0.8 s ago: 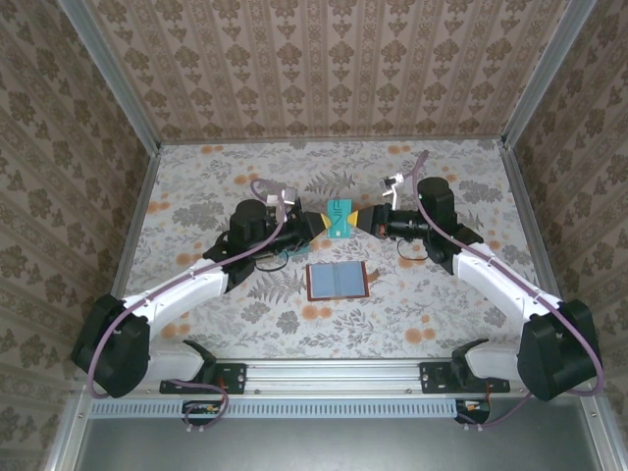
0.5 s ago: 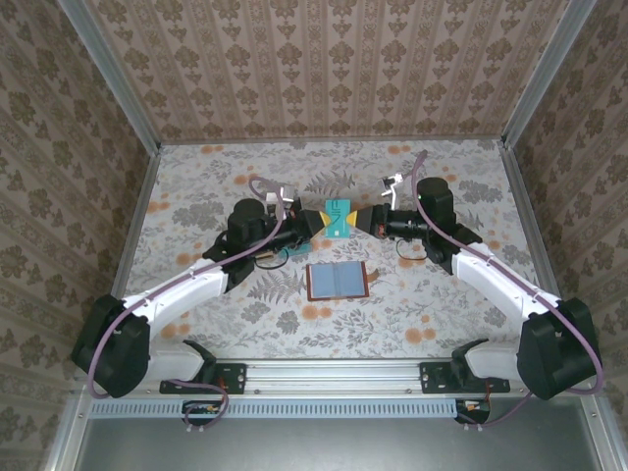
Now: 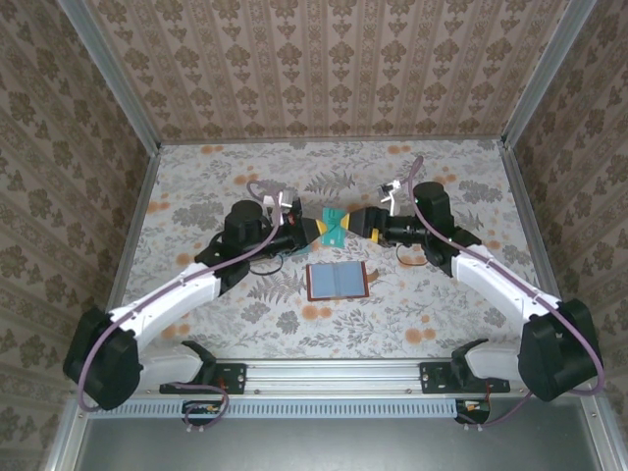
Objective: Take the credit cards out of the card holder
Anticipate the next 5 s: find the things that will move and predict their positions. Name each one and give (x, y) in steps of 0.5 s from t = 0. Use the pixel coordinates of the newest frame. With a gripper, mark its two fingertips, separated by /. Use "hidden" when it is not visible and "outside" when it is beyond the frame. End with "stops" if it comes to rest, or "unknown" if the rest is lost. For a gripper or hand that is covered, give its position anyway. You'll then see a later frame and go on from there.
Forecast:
teal credit card: (334, 227) (303, 237) (294, 242) (292, 245) (292, 245) (292, 245) (292, 245) (292, 245) (292, 245) hidden hidden
robot's left gripper: (325, 228)/(325, 228) (294, 238)/(295, 238) (286, 242)/(287, 242) (294, 243)/(294, 244) (293, 242)/(293, 242) (289, 239)/(291, 245) (285, 234)/(288, 243) (269, 203)/(298, 225) (280, 242)/(306, 242) (308, 276)/(331, 274) (314, 276)/(336, 274)
robot's right gripper: (342, 223)/(355, 230) (356, 228)/(378, 233) (363, 232)/(385, 236) (363, 231)/(387, 236) (363, 231)/(387, 236) (363, 231)/(387, 237) (363, 231)/(387, 237) (364, 244)/(377, 247) (361, 274)/(365, 275) (365, 288)/(365, 288) (363, 286)/(363, 286)

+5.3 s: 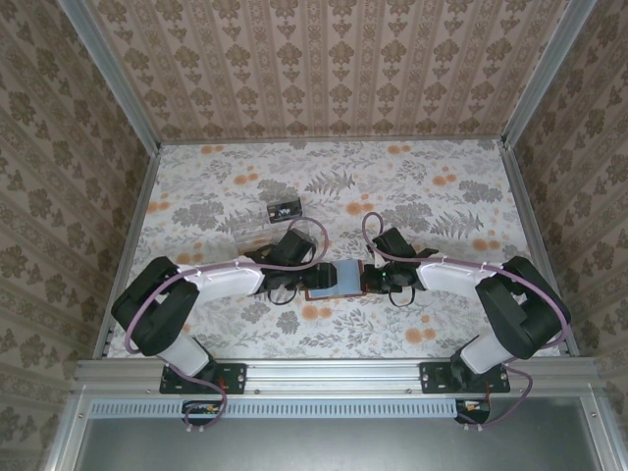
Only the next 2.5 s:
robot's left gripper: (309, 281)/(332, 279) (315, 278)/(338, 276) (318, 279)/(342, 277) (254, 244)/(290, 241) (175, 255)/(213, 247) (180, 235)/(214, 230)
robot's right gripper: (363, 286)/(363, 286) (362, 286)/(363, 286) (361, 286)/(365, 286) (365, 250)/(393, 250) (411, 235)/(448, 236) (431, 215)/(467, 219)

